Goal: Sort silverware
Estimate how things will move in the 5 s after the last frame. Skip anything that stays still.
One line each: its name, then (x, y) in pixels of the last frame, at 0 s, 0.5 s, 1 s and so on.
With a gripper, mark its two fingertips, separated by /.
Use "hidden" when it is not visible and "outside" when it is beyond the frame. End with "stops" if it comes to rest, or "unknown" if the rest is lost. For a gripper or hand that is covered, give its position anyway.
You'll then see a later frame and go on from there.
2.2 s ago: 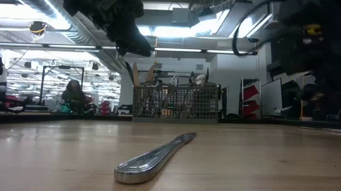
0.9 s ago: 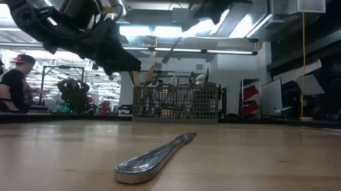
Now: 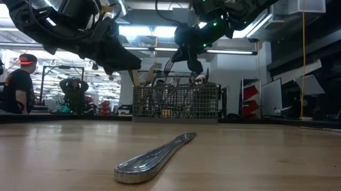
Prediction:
silver fork: (165, 85) (163, 97) (163, 97) (163, 97) (163, 97) (163, 97) (163, 97) hidden hidden (163, 97) (163, 97)
silver table knife: (155, 158) (155, 158) (155, 158) (155, 158) (155, 158) (155, 158) (155, 158) (152, 157) (134, 152) (112, 146) (112, 146)
robot's left gripper: (141, 68)/(141, 63) (140, 69)/(141, 64) (143, 62)/(144, 56) (161, 32)/(161, 23) (200, 32)/(203, 20) (199, 61)/(207, 42) (205, 97)/(221, 66) (179, 140)/(197, 118) (167, 141)/(184, 123) (110, 127)/(123, 117) (125, 127)/(138, 120)
robot's right gripper: (174, 59)/(174, 59) (173, 65)/(173, 60) (179, 48)/(178, 43) (205, 36)/(204, 32) (261, 37)/(252, 41) (301, 76)/(288, 78) (305, 90)/(293, 91) (307, 93)/(295, 94) stops

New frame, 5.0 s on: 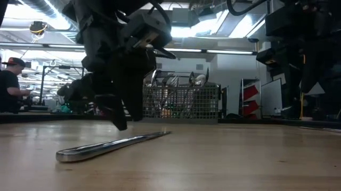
silver table knife: (112, 146) (112, 146) (112, 146) (112, 146) (112, 146) (100, 143) (80, 139) (90, 138) (114, 136) (124, 135) (122, 135)
robot's left gripper: (125, 127)/(138, 120) (135, 123)/(149, 114) (137, 122)/(151, 113) (137, 123)/(150, 115) (133, 137)/(148, 131) (123, 140)/(136, 140) (104, 140)/(108, 141) (115, 140)/(117, 141) (141, 129)/(143, 129) (145, 125)/(146, 125) (138, 131)/(141, 131)

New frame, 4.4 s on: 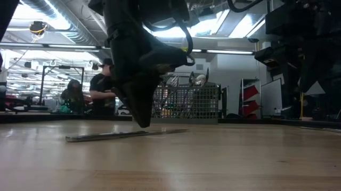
silver table knife: (125, 135) (123, 135) (121, 135) (120, 135) (118, 135) (119, 135) (124, 134) (128, 134) (131, 134) (134, 134) (136, 134)
robot's left gripper: (145, 125)/(146, 125) (139, 131)/(141, 131) (135, 130)/(143, 130) (136, 128)/(143, 127) (137, 130)/(143, 130) (129, 138)/(135, 139) (135, 139)/(135, 139) (137, 139)/(138, 139) (138, 139)/(138, 139) (144, 117)/(144, 117) (138, 120)/(140, 119)

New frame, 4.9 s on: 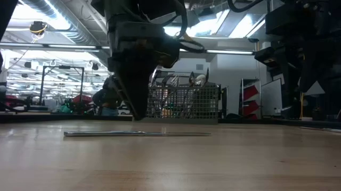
silver table knife: (136, 134) (136, 134) (136, 134) (136, 134) (134, 134) (133, 133) (134, 133) (137, 133) (144, 131) (148, 107) (150, 75)
robot's left gripper: (139, 119)/(141, 117) (134, 128)/(135, 128) (130, 128)/(130, 129) (133, 128)/(134, 129) (129, 138)/(129, 140) (128, 139)/(128, 139) (130, 135)/(131, 136) (135, 135)/(136, 135) (139, 134)/(140, 134) (154, 108)/(155, 107) (155, 75)/(157, 74)
robot's right gripper: (306, 92)/(293, 93) (306, 92)/(293, 93) (318, 96)/(305, 97) (319, 94)/(306, 95) (319, 94)/(306, 95) (319, 94)/(306, 95) (313, 92)/(300, 93) (313, 92)/(300, 93) (317, 94)/(304, 95) (321, 93)/(307, 94) (310, 72)/(299, 73)

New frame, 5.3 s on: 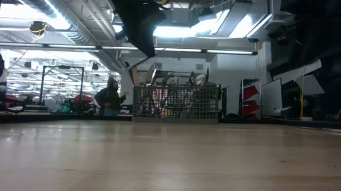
silver table knife: (151, 56) (156, 42) (151, 47) (146, 59) (142, 76) (142, 89) stops
robot's left gripper: (152, 57)/(153, 57) (155, 44)/(156, 44) (151, 45)/(153, 45) (145, 59)/(147, 59) (146, 67)/(148, 67) (151, 69)/(153, 69) (150, 69)/(155, 69) (157, 57)/(162, 58) (161, 40)/(165, 39) (153, 53)/(152, 49) (145, 67)/(143, 63)
robot's right gripper: (305, 65)/(294, 66) (299, 65)/(290, 65) (299, 65)/(290, 65) (299, 65)/(290, 65) (295, 62)/(286, 63) (295, 62)/(286, 63) (295, 62)/(286, 63) (295, 62)/(287, 63) (303, 60)/(296, 64) (295, 78)/(299, 79) (302, 99)/(309, 101)

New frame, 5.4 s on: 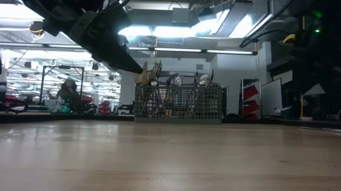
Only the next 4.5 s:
silver table knife: (327, 129) (327, 129) (327, 129) (327, 129) (325, 130) (322, 130) (303, 132) (271, 135) (263, 135) (258, 135)
robot's left gripper: (142, 72)/(139, 70) (143, 71)/(140, 68) (143, 71)/(140, 68) (143, 71)/(140, 69) (143, 71)/(140, 68) (143, 71)/(140, 69) (143, 71)/(140, 69) (143, 71)/(140, 69) (150, 59)/(148, 54) (181, 43)/(181, 38)
robot's right gripper: (296, 93)/(303, 95) (303, 103)/(308, 101) (316, 113)/(320, 110) (326, 122)/(328, 118) (338, 132)/(339, 127) (320, 132)/(323, 128) (289, 132)/(294, 130) (253, 131)/(258, 132) (229, 116)/(233, 120) (240, 78)/(242, 82)

